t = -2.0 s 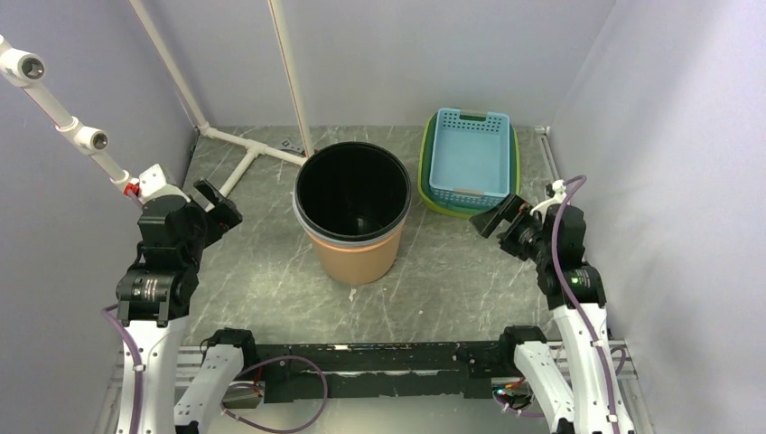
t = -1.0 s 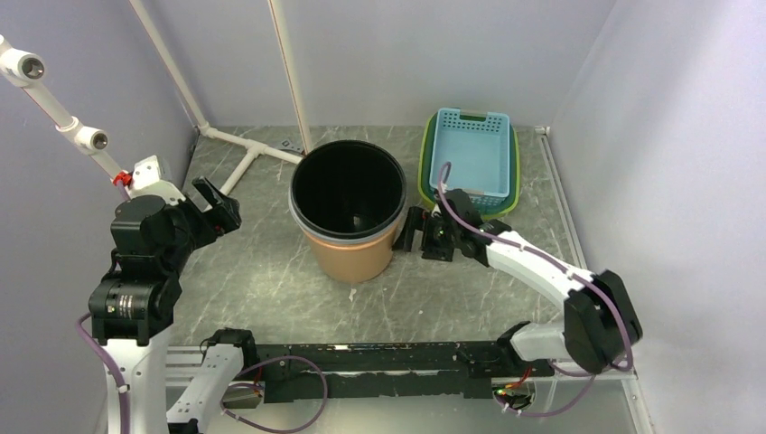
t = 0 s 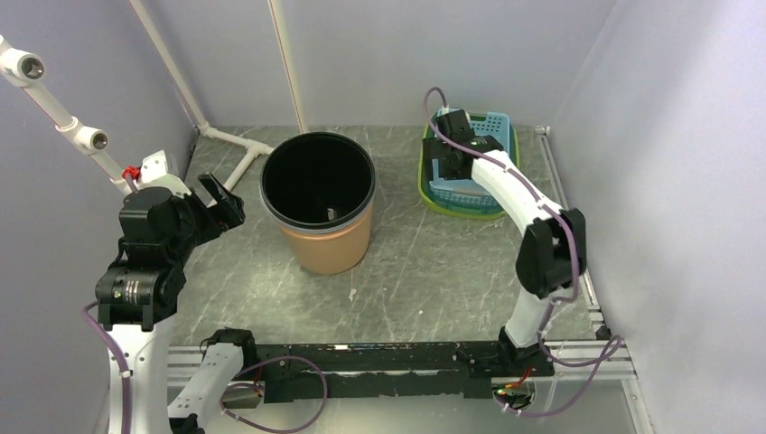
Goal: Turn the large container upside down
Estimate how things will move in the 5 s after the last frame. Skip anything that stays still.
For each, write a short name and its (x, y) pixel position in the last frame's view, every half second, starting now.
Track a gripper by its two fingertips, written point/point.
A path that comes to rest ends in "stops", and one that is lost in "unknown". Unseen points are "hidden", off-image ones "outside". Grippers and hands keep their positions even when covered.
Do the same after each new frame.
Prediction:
light blue perforated basket: (470, 158) (453, 160) (441, 164) (439, 165) (433, 163) (396, 152) stops
nested green trays: (469, 167) (457, 169) (446, 173) (444, 174) (435, 172) (395, 163) stops
robot's left gripper: (203, 215)/(240, 198) (200, 219)/(238, 202) (196, 222)/(235, 205) (199, 221)/(237, 205) (204, 219)/(242, 204) (216, 214)/(253, 202) (235, 200)/(268, 191) (240, 198)/(273, 189) (239, 204)/(272, 194) stops
robot's right gripper: (431, 178)/(465, 176) (387, 191)/(414, 186) (382, 197)/(406, 187) (505, 141)/(535, 157) (488, 185)/(513, 203) (444, 180)/(471, 190) (460, 171)/(489, 185) (416, 156)/(439, 164) (372, 180)/(391, 177) (367, 181)/(377, 178) (369, 181)/(377, 179)

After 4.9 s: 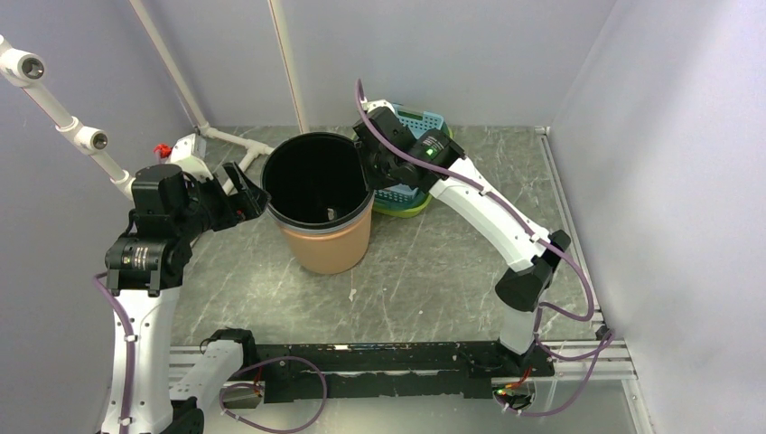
large black bucket: (318, 197) (319, 199) (327, 206) (334, 211) (337, 212) (334, 212) (328, 212) (323, 208) (321, 203) stops
orange bucket with grey liner: (320, 205) (320, 207) (332, 216) (340, 220) (343, 222) (342, 222) (338, 222) (334, 220) stops
robot's left gripper: (235, 205)/(268, 194) (231, 209)/(265, 198) (248, 203)/(278, 196) (269, 206)/(287, 202) (261, 212)/(289, 206) (270, 207)/(283, 204) (274, 205)/(282, 203) (271, 206)/(272, 206) (267, 201)/(268, 201) stops
robot's right gripper: (368, 181)/(378, 179) (369, 177)/(372, 176) (378, 178)/(381, 177) (379, 181)/(382, 180) (382, 180)/(385, 179) (379, 176)/(382, 175) (374, 174)/(377, 174) (369, 174)/(383, 172) (382, 168)/(418, 164) (395, 164)/(422, 154) (360, 172)/(393, 168)

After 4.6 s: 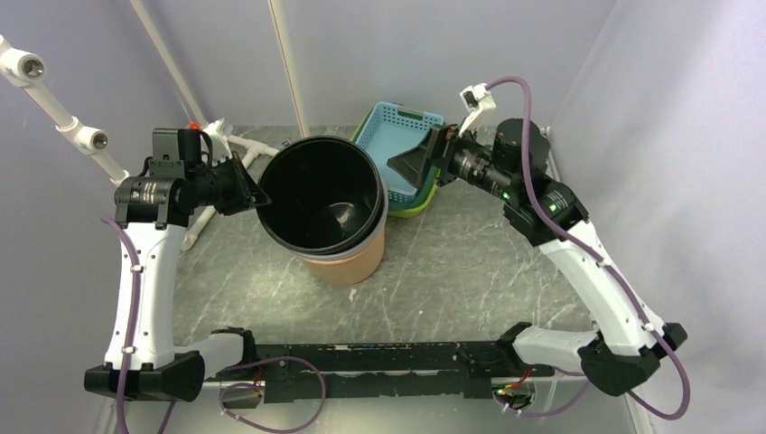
large black bucket: (322, 203) (322, 202) (322, 201) (330, 200) (338, 206) (344, 204) (348, 201) (350, 198) (364, 194) (392, 190) (430, 205)
orange bucket with grey liner: (332, 216) (332, 215) (331, 215) (335, 215) (338, 220) (335, 227) (331, 229) (325, 229) (322, 229) stops
robot's left gripper: (269, 200)/(269, 200) (269, 199)/(270, 199) (269, 199)/(270, 199) (257, 195)/(275, 188) (208, 199)/(242, 184) (237, 211)/(264, 195) (256, 212)/(275, 201) (263, 218)/(277, 210) (258, 218)/(271, 211) (261, 219)/(271, 212) (265, 215)/(269, 213)
robot's right gripper: (389, 160)/(416, 153) (363, 177)/(392, 173) (372, 180)/(378, 179) (380, 180)/(383, 180) (388, 183)/(391, 183) (396, 179)/(398, 178) (399, 180)/(401, 180) (399, 175)/(402, 175) (422, 170)/(424, 170) (469, 169)/(472, 169) (509, 181)/(511, 181)

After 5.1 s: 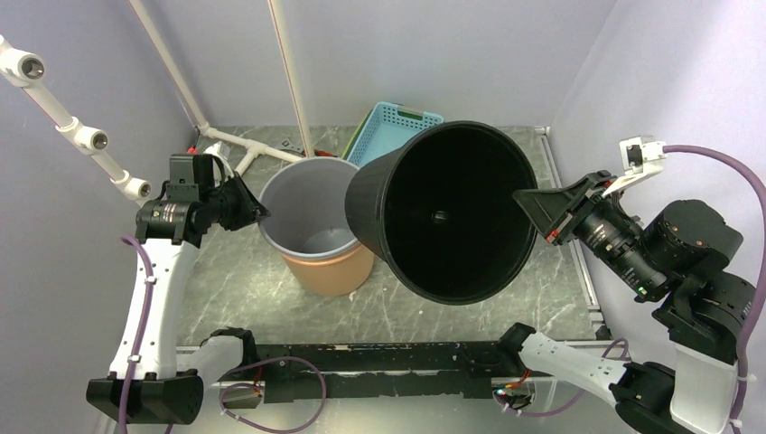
large black bucket: (442, 212) (450, 218) (432, 229) (414, 239) (407, 249) (415, 250) (422, 252) (414, 255) (405, 259) (400, 260) (398, 256)
orange bucket with grey liner: (318, 225) (313, 223) (301, 222) (290, 221) stops
robot's left gripper: (266, 214)/(268, 213) (259, 213)/(262, 212) (242, 214)/(245, 213) (214, 208)/(244, 194) (264, 184)/(288, 180) (340, 229)/(363, 235) (361, 249)/(379, 252) (363, 244)/(365, 244) (352, 241)/(354, 241) (348, 239)/(350, 239) (347, 238)/(349, 238)
robot's right gripper: (515, 189)/(517, 188) (518, 197)/(521, 197) (512, 206)/(515, 206) (457, 221)/(460, 220) (457, 228)/(460, 228) (467, 235)/(470, 235) (472, 238)/(475, 239) (449, 233)/(471, 238) (448, 236)/(467, 240) (444, 259)/(453, 263) (445, 248)/(453, 253)

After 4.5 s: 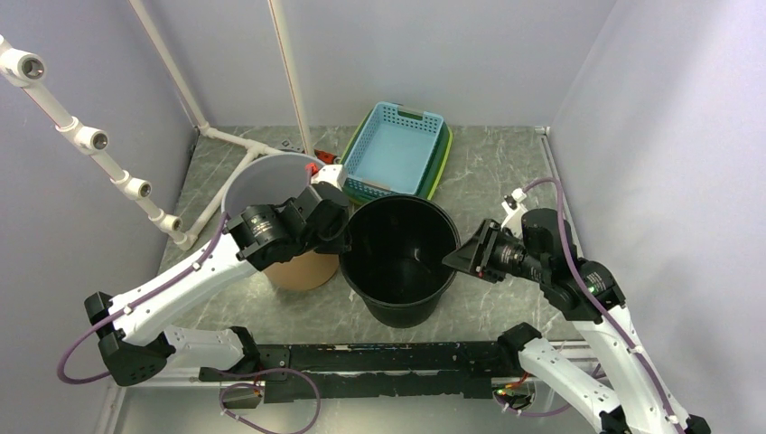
large black bucket: (400, 260) (398, 256) (396, 252) (412, 250) (432, 249) (454, 247) (499, 242) (500, 250) (492, 253) (488, 261) (481, 266)
robot's left gripper: (348, 239)/(350, 239) (347, 238)/(349, 238) (345, 237)/(346, 237) (344, 236)/(346, 236) (357, 235)/(386, 239) (362, 234)/(394, 241) (326, 212)/(363, 217) (294, 208)/(335, 212) (264, 199)/(305, 196) (248, 202)/(290, 198) (227, 206)/(270, 199)
robot's right gripper: (444, 259)/(453, 264) (445, 249)/(453, 253) (444, 243)/(449, 247) (446, 242)/(449, 245) (467, 234)/(471, 237) (500, 228)/(506, 231) (523, 220)/(530, 222) (511, 215)/(518, 216) (478, 217)/(485, 217) (448, 228)/(454, 226) (433, 240)/(438, 238)

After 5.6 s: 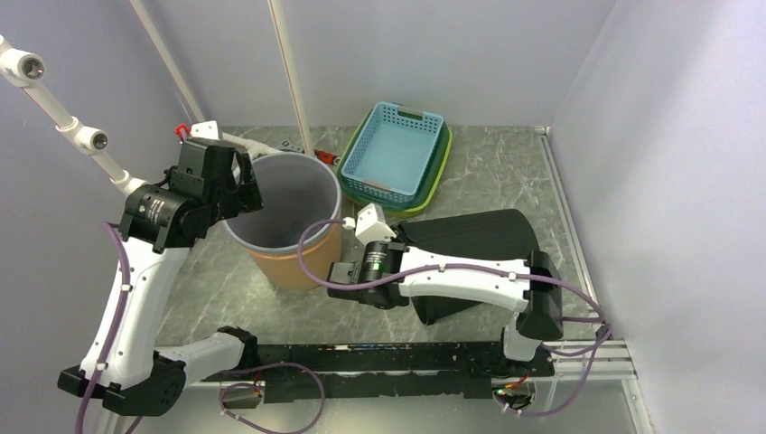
large black bucket: (468, 263) (451, 248) (445, 243) (444, 256) (434, 264) (434, 264) (441, 260) (485, 236) (495, 233) (505, 230) (506, 230)
robot's right gripper: (415, 249)/(420, 246) (390, 265)/(394, 261) (384, 292)/(387, 289) (393, 303)/(393, 302) (392, 306)/(392, 306) (364, 315)/(374, 307) (355, 318)/(386, 300) (400, 278)/(435, 270) (406, 272)/(442, 267) (440, 282)/(478, 286) (467, 256)/(505, 269)

